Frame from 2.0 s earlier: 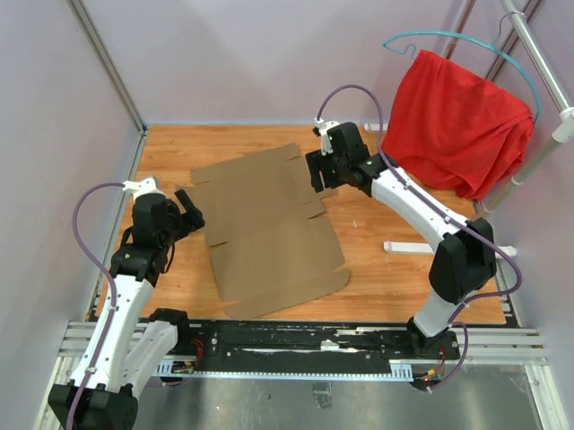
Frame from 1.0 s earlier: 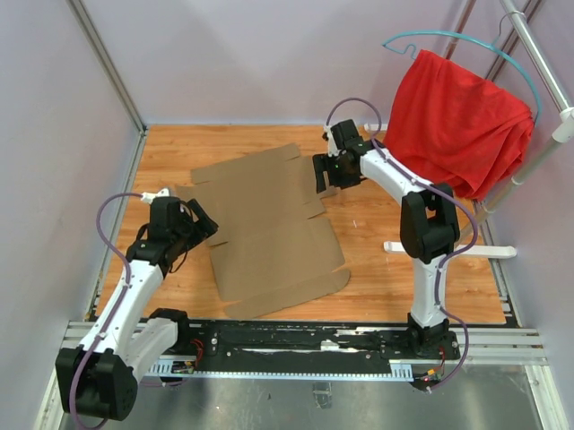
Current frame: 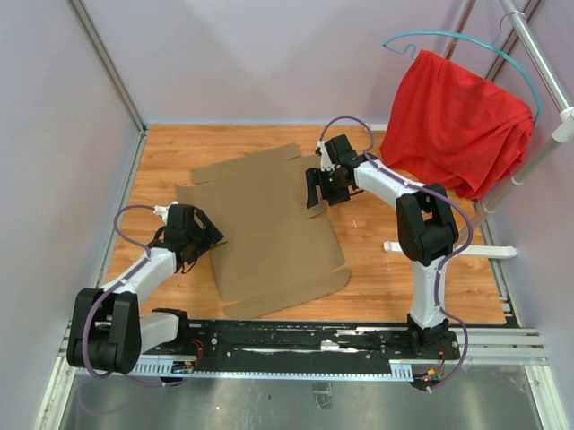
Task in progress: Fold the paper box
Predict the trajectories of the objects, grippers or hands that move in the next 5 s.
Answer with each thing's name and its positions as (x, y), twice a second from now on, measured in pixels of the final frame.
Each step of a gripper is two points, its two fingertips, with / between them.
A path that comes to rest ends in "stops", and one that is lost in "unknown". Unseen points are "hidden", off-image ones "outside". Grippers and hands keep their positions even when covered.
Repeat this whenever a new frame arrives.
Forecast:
robot's left gripper: (202, 251)/(221, 235) (206, 243)/(224, 227) (207, 241)/(223, 227) (219, 234)/(235, 221) (229, 228)/(245, 216) (238, 217)/(255, 206) (244, 223)/(260, 213) (243, 222)/(259, 212) (224, 206)/(243, 195) (221, 212)/(240, 202) (233, 220)/(250, 210)
robot's right gripper: (308, 206)/(328, 205) (304, 213)/(323, 211) (303, 213)/(322, 210) (300, 211)/(318, 208) (295, 211)/(314, 207) (295, 210)/(313, 207) (292, 214)/(310, 211) (292, 213)/(310, 210) (299, 201)/(319, 196) (309, 193)/(328, 189) (295, 205)/(313, 200)

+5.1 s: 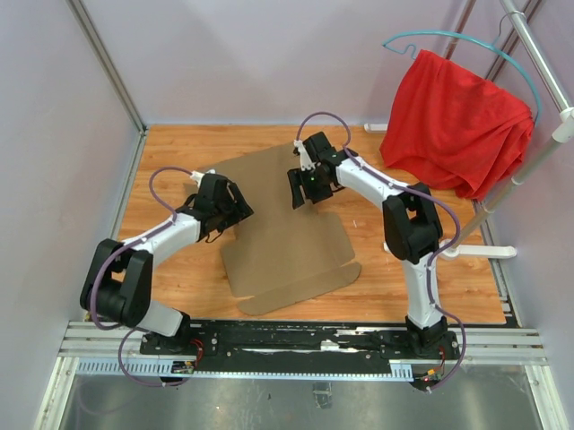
robot's left gripper: (234, 221)/(252, 211) (242, 222)/(257, 213) (224, 182)/(244, 170) (214, 158)/(232, 147) (207, 141)/(222, 130) (224, 146)/(238, 137) (236, 154)/(249, 148) (244, 163)/(256, 159) (211, 164)/(228, 157) (196, 184)/(212, 173) (192, 185)/(207, 174)
robot's right gripper: (295, 207)/(312, 203) (292, 212)/(308, 208) (289, 163)/(312, 159) (312, 154)/(331, 155) (310, 164)/(329, 164) (308, 175)/(327, 176) (309, 177)/(328, 177) (308, 177)/(327, 178) (308, 164)/(328, 164) (308, 175)/(328, 175) (306, 173)/(326, 172)

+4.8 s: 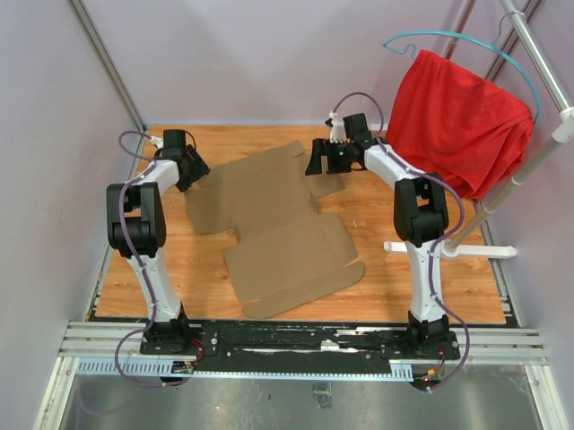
robot's left gripper: (190, 185)/(205, 173) (194, 175)/(208, 165) (196, 177)/(210, 168) (205, 171)/(218, 162) (220, 155)/(233, 148) (213, 167)/(227, 161) (202, 168)/(219, 160) (204, 175)/(220, 168) (209, 170)/(219, 165) (217, 166)/(227, 161) (221, 162)/(224, 160)

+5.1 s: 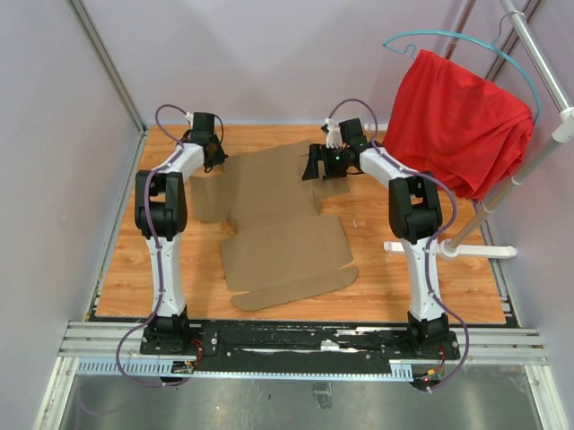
brown cardboard box blank: (275, 226) (282, 236) (285, 250) (286, 254) stops
robot's left gripper: (221, 161)/(221, 161) (223, 171)/(223, 171) (232, 173)/(232, 173) (235, 176)/(235, 176) (234, 182)/(234, 182) (237, 180)/(237, 180) (241, 178)/(244, 177) (246, 175)/(252, 174) (252, 178)/(257, 176) (247, 178)/(252, 176) (230, 167)/(237, 164)
robot's right gripper: (303, 179)/(322, 178) (312, 179)/(330, 179) (313, 151)/(332, 148) (317, 168)/(335, 167) (306, 176)/(323, 174) (291, 179)/(308, 175) (290, 179)/(307, 175) (290, 180)/(307, 177) (290, 180)/(307, 177) (293, 180)/(310, 177) (313, 165)/(334, 163)

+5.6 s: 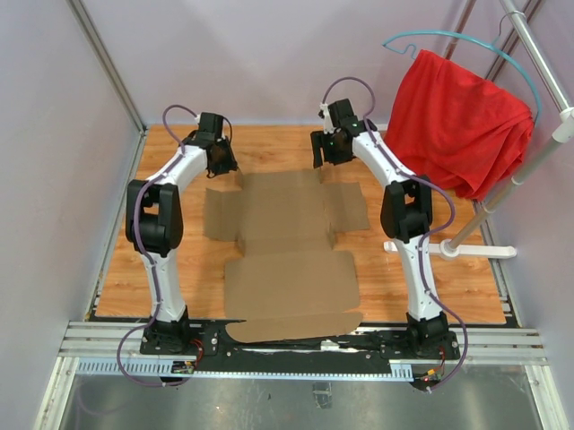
brown cardboard box blank: (288, 254) (288, 254) (290, 253) (292, 251) (291, 254) (291, 255) (291, 257) (289, 268) (286, 274) (286, 279) (288, 285)
robot's left gripper: (228, 171)/(235, 169) (232, 175)/(237, 173) (237, 172)/(237, 172) (233, 153)/(233, 153) (234, 144)/(241, 142) (262, 159)/(269, 160) (263, 162)/(272, 164) (268, 182)/(277, 186) (261, 169)/(273, 174) (270, 179)/(281, 186) (271, 194)/(282, 200)
robot's right gripper: (316, 167)/(333, 164) (321, 168)/(326, 167) (324, 165)/(324, 165) (325, 156)/(325, 156) (317, 160)/(317, 160) (324, 158)/(324, 158) (329, 167)/(329, 167) (334, 180)/(335, 180) (335, 186)/(335, 186) (333, 190)/(334, 189) (333, 193)/(333, 192)

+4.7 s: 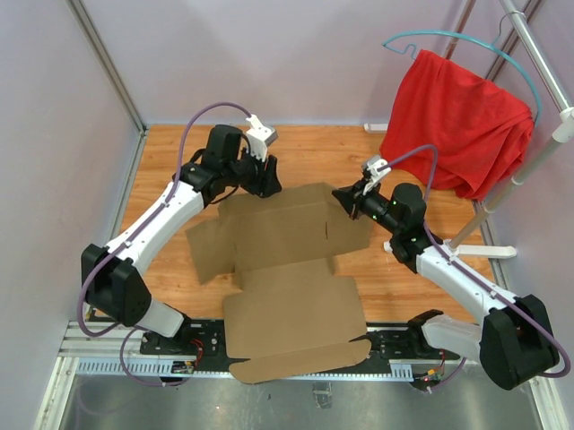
brown cardboard box blank: (285, 280) (290, 289) (296, 281) (304, 250) (303, 255) (301, 266) (300, 270) (297, 272) (294, 275) stops
robot's left gripper: (270, 182)/(281, 188) (276, 198)/(285, 204) (279, 202)/(279, 202) (277, 176)/(277, 176) (287, 199)/(287, 199) (288, 209)/(288, 209) (289, 221)/(289, 221) (276, 223)/(276, 223) (281, 228)/(281, 228) (278, 222)/(278, 222) (274, 223)/(274, 223)
robot's right gripper: (333, 191)/(333, 190) (333, 195)/(333, 195) (324, 204)/(348, 188) (355, 172)/(386, 167) (353, 171)/(375, 166) (356, 176)/(372, 174) (363, 178)/(382, 174) (362, 180)/(377, 179) (347, 174)/(357, 173) (331, 196)/(339, 192) (327, 208)/(336, 200)

